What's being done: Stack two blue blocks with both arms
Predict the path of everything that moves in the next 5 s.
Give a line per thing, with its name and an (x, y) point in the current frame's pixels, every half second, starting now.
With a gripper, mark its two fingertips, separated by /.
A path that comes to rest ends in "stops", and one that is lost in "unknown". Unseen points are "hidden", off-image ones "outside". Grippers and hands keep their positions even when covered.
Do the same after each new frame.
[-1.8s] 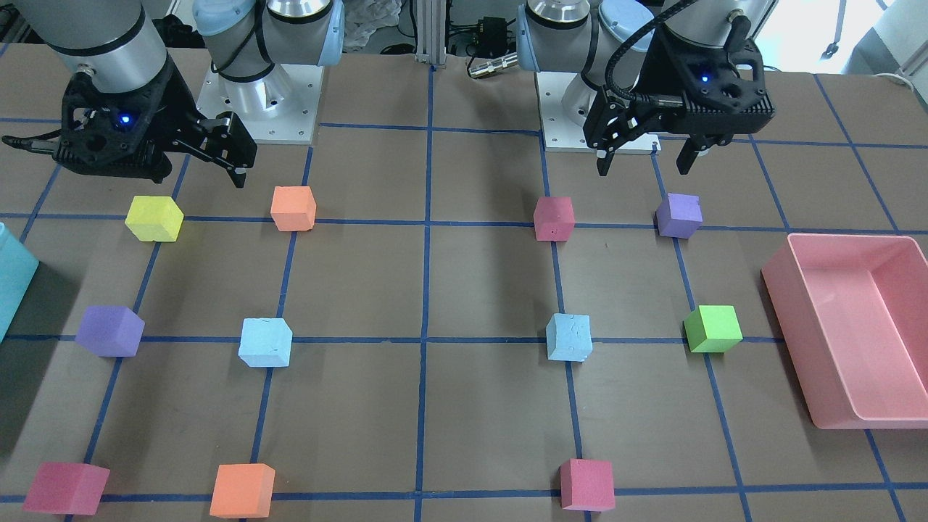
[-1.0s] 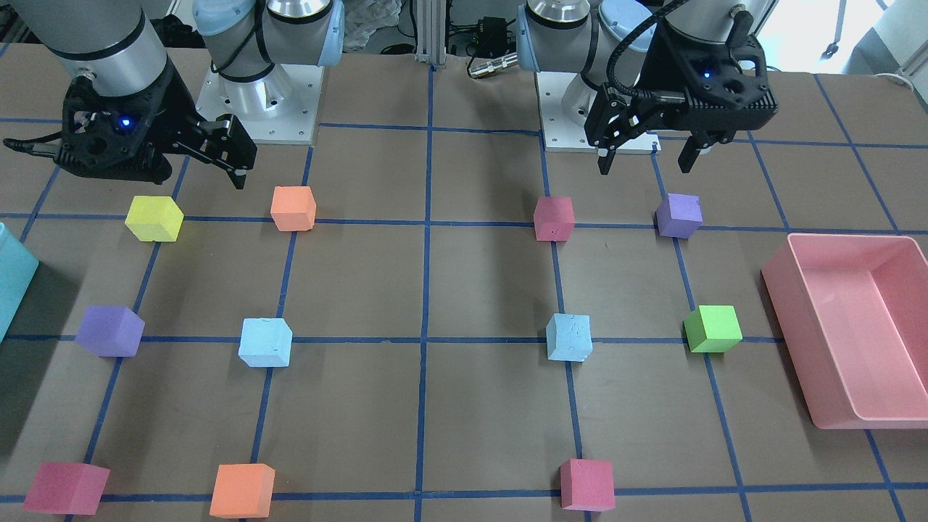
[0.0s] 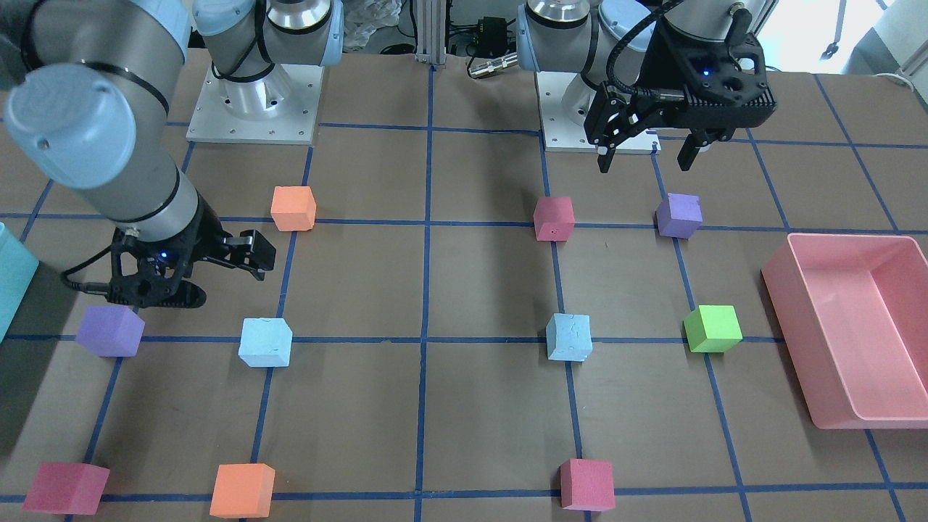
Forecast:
light blue block: (265, 342) (265, 342) (265, 342) (265, 342) (291, 343) (317, 344) (349, 346) (387, 347) (416, 348) stops
robot's left gripper: (678, 167)/(605, 169) (677, 170)/(604, 172) (677, 171)/(605, 173) (676, 172)/(604, 173) (676, 172)/(604, 174) (677, 171)/(605, 173) (679, 171)/(606, 173) (679, 175)/(607, 177) (672, 195)/(601, 196) (652, 236)/(587, 237) (628, 287)/(570, 288)
robot's right gripper: (260, 270)/(194, 267) (278, 304)/(218, 302) (287, 319)/(231, 316) (292, 334)/(238, 330) (286, 349)/(245, 347) (306, 349)/(272, 345) (380, 343)/(346, 338) (424, 345)/(391, 341) (436, 347)/(404, 344) (438, 349)/(406, 346) (448, 352)/(396, 348)

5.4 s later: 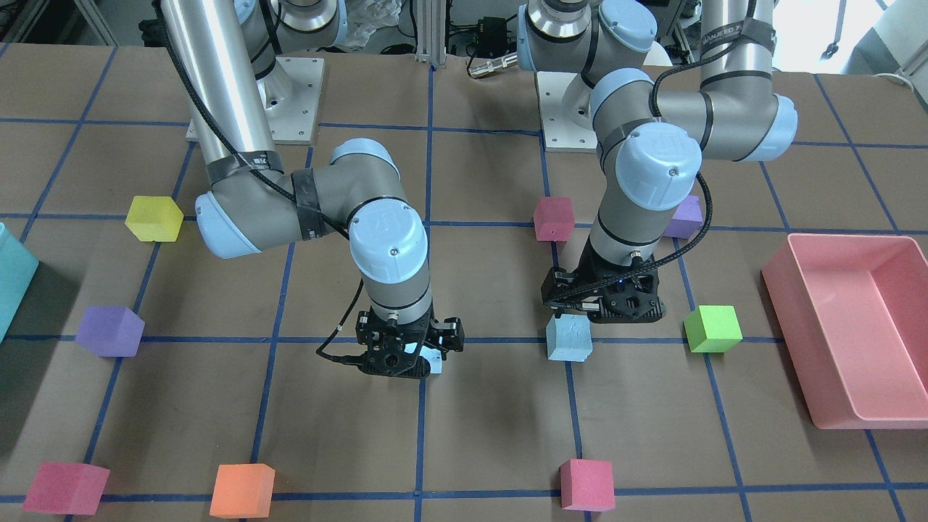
light blue block: (568, 338) (568, 338) (545, 337) (508, 336) (471, 335) (440, 335) (425, 335) stops
robot's left gripper: (616, 311)/(560, 312) (602, 332)/(549, 333) (590, 339)/(548, 340) (567, 339)/(535, 339) (499, 332)/(463, 336) (455, 334)/(424, 337) (441, 335)/(411, 337) (439, 340)/(408, 343) (456, 333)/(397, 336) (559, 296)/(491, 296) (681, 225)/(605, 226)
robot's right gripper: (442, 354)/(388, 349) (382, 343)/(323, 336) (291, 325)/(229, 315) (269, 292)/(205, 280) (261, 231)/(192, 221) (260, 216)/(190, 209) (254, 206)/(183, 198) (232, 203)/(161, 196) (240, 191)/(169, 186) (246, 185)/(175, 180) (249, 179)/(178, 174)

